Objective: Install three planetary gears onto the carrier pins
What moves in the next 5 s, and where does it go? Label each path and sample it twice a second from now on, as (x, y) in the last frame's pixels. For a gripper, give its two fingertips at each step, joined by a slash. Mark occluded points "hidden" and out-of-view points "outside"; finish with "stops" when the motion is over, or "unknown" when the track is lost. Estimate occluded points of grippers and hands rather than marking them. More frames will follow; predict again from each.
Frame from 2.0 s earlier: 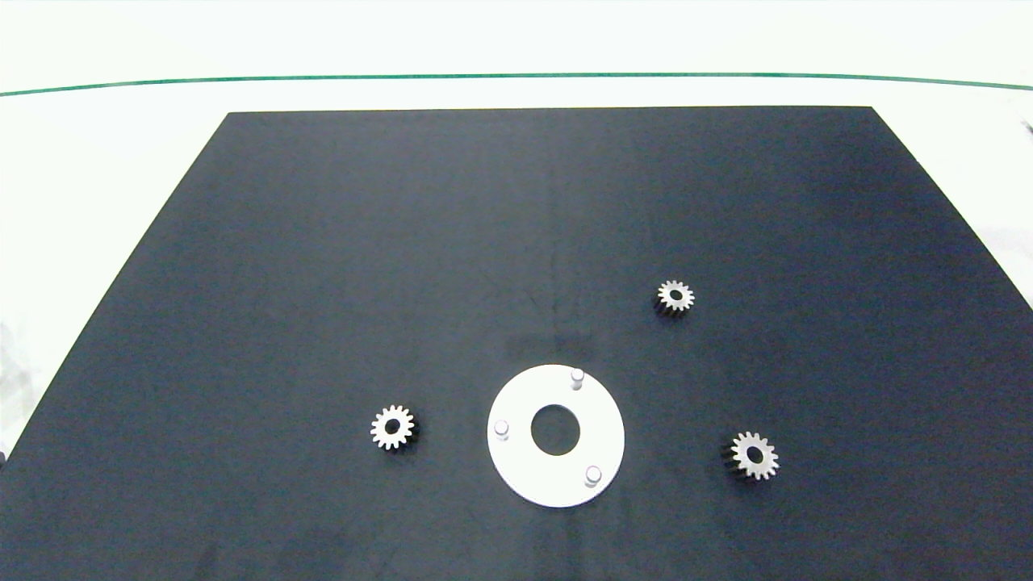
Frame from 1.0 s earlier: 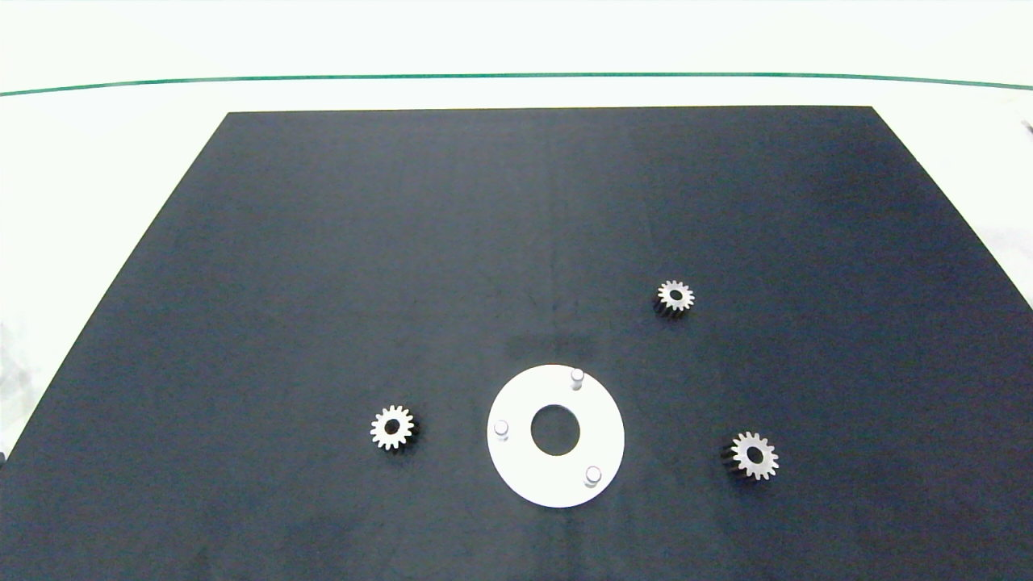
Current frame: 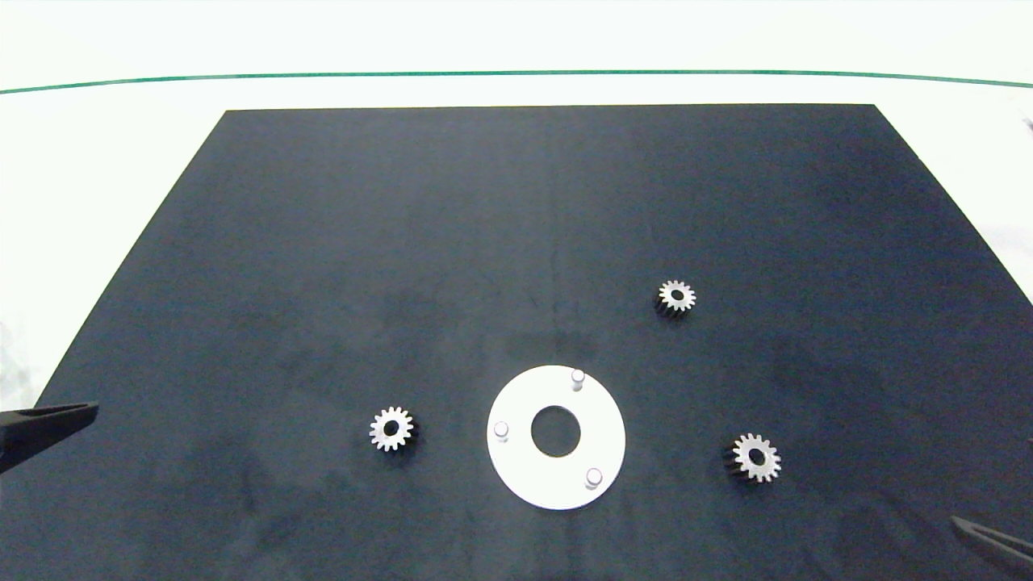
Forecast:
small silver gear: (752, 457) (752, 457) (752, 457) (752, 457) (752, 457) (752, 457) (752, 457) (749, 452) (724, 442) (684, 443) (636, 462)
robot's left gripper: outside/(81, 414) outside/(109, 412) outside/(100, 419) outside/(85, 431) outside/(78, 427) outside/(74, 429) outside/(59, 436) outside/(59, 434) outside/(48, 425) outside/(42, 427) outside/(37, 427)
robot's right gripper: (973, 512)/outside (815, 482)/(885, 414) (742, 482)/(806, 414) (721, 479)/(780, 417) (730, 483)/(779, 431) (732, 468)/(773, 429) (737, 464)/(768, 433) (741, 460)/(762, 439) (719, 445)/(735, 428) (677, 434)/(692, 411) (625, 467)/(639, 441)

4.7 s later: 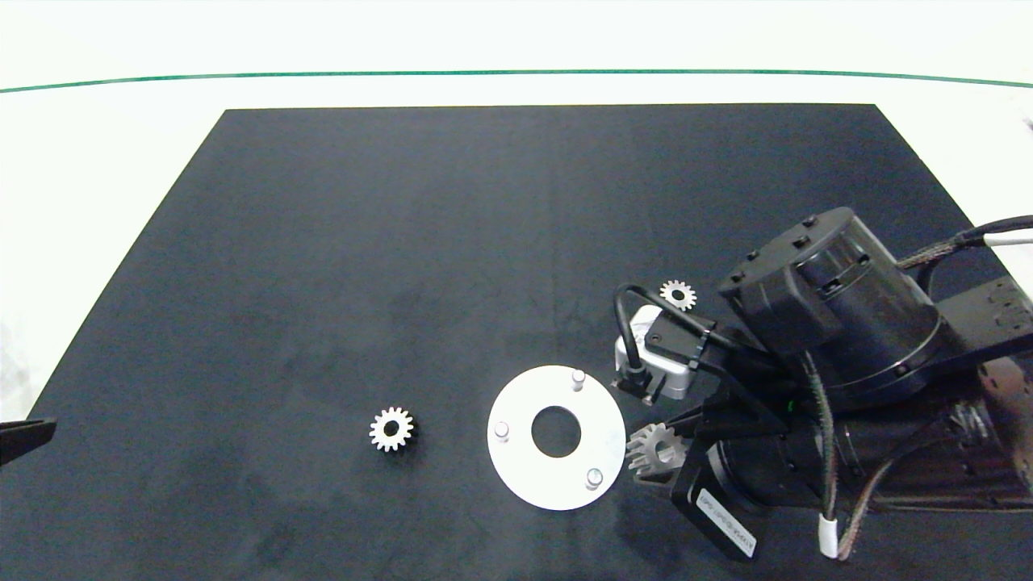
small silver gear: (657, 450) (618, 473) (609, 469) (602, 464) (596, 458) (596, 466) (596, 474) (598, 480) stops
robot's left gripper: outside/(42, 427) outside/(35, 430) outside/(26, 433) outside/(25, 439) outside/(25, 445) outside/(25, 446) outside/(25, 446) outside/(27, 452) outside/(26, 457) stops
robot's right gripper: (651, 454)/(665, 429) (612, 476)/(626, 450) (606, 469)/(620, 445) (605, 472)/(619, 448) (589, 459)/(603, 435) (593, 473)/(607, 449) (589, 478)/(603, 454) (574, 520)/(625, 425) (588, 519)/(640, 421) (639, 392)/(707, 324) (674, 282)/(749, 243)

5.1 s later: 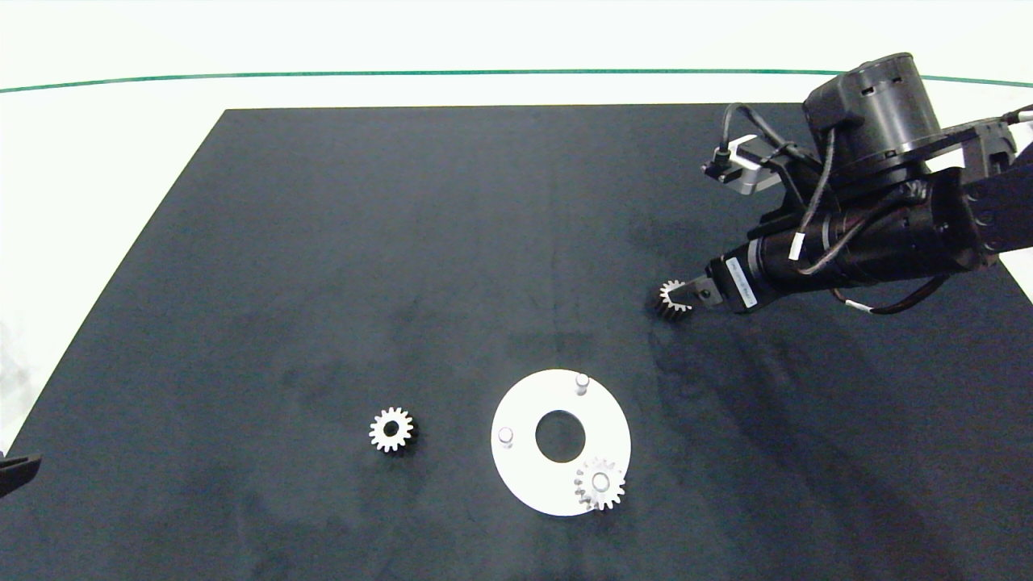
small silver gear: (676, 299) (676, 299) (676, 299) (676, 299) hidden hidden hidden hidden (633, 303) (616, 314) (605, 313)
robot's left gripper: outside/(23, 464) outside/(23, 464) outside/(11, 467) outside/(3, 468) outside/(9, 474) outside/(13, 477) outside/(16, 480) outside/(15, 482) outside/(15, 483) outside/(12, 484) outside/(5, 489)
robot's right gripper: (679, 286)/(752, 248) (668, 299)/(737, 263) (660, 299)/(725, 265) (656, 302)/(710, 275) (657, 303)/(699, 282) (660, 296)/(694, 281) (665, 301)/(687, 291) (671, 302)/(684, 296) (640, 301)/(648, 296) (614, 317)/(621, 310) (599, 315)/(607, 308)

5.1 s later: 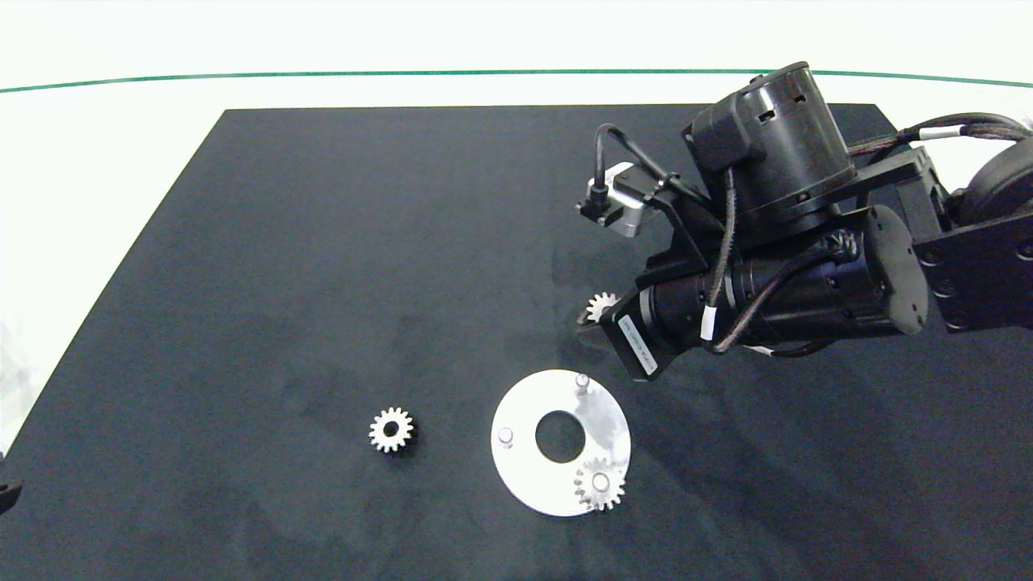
small silver gear: (604, 313) (591, 336) (578, 359) (581, 365) (582, 366) (580, 367) (578, 368) (580, 372) (583, 377) (583, 381) (583, 385)
robot's right gripper: (598, 315)/(606, 308) (591, 344)/(599, 337) (575, 360)/(583, 353) (578, 365)/(585, 358) (582, 366)/(589, 359) (576, 366)/(583, 359) (576, 369)/(583, 362) (577, 372)/(584, 365) (551, 403)/(614, 340) (554, 399)/(619, 336) (575, 407)/(642, 337)

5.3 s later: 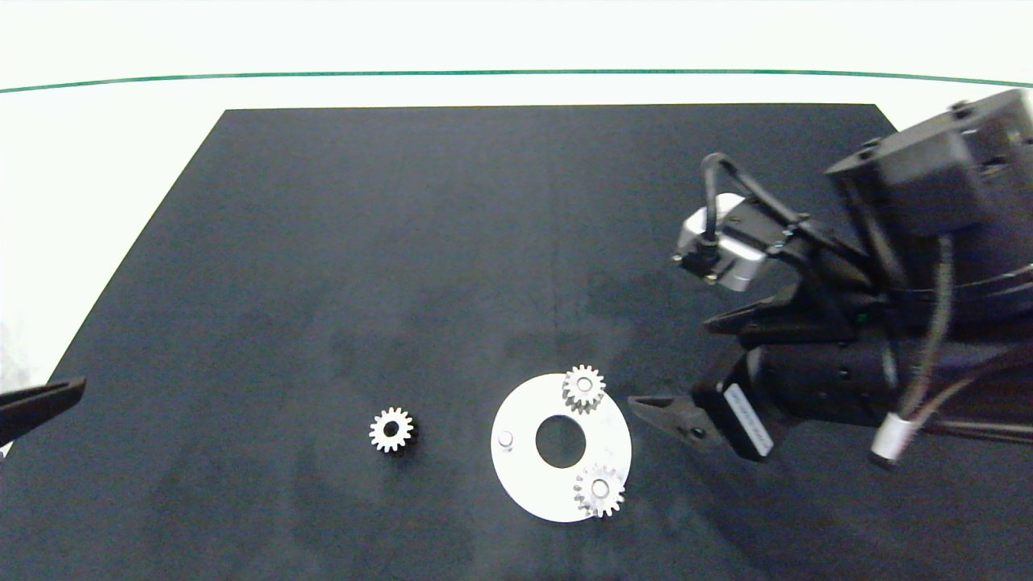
robot's left gripper: outside/(71, 395) (17, 359)/(129, 440) (59, 417)/(155, 511) (200, 408)/(277, 494) (297, 391)/(373, 461) (329, 395)/(401, 467) (356, 401)/(422, 480) (374, 403)/(435, 481) (365, 387)/(423, 460) (354, 392)/(412, 463) (356, 401)/(409, 460)
robot's right gripper: (636, 392)/(711, 319) (806, 398)/(893, 320) (808, 387)/(900, 317) (817, 376)/(911, 306) (824, 377)/(918, 306) (832, 376)/(926, 304) (840, 385)/(931, 305) (845, 383)/(937, 304) (841, 386)/(933, 306) stops

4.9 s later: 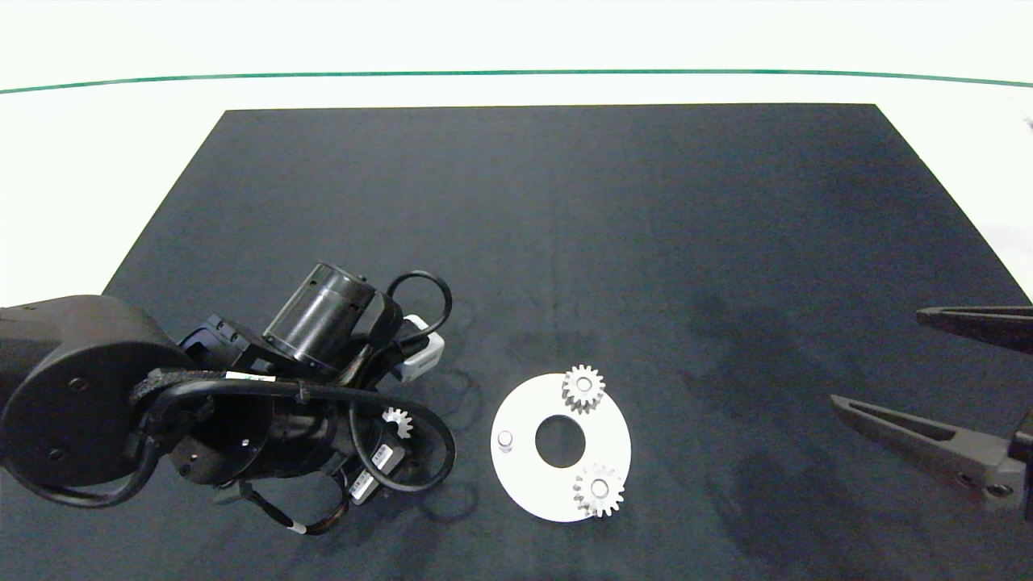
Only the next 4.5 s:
small silver gear: (392, 429) (392, 429) (392, 429) (392, 429) (392, 430) (379, 426) (387, 420) (436, 426) (466, 439) hidden
robot's left gripper: (356, 400)/(409, 461) (367, 406)/(412, 456) (380, 409)/(415, 448) (384, 415)/(411, 443) (387, 422)/(403, 440) (371, 419)/(379, 428) (372, 419)/(376, 424) (439, 416)/(444, 421) (467, 442)/(471, 448) (495, 420)/(498, 426)
robot's right gripper: (838, 390)/(929, 309) (838, 390)/(929, 310) (838, 390)/(929, 310) (836, 391)/(927, 310) (835, 391)/(926, 310) (829, 396)/(919, 316) (830, 394)/(920, 313) (862, 386)/(948, 297) (880, 389)/(965, 294) (887, 394)/(970, 295)

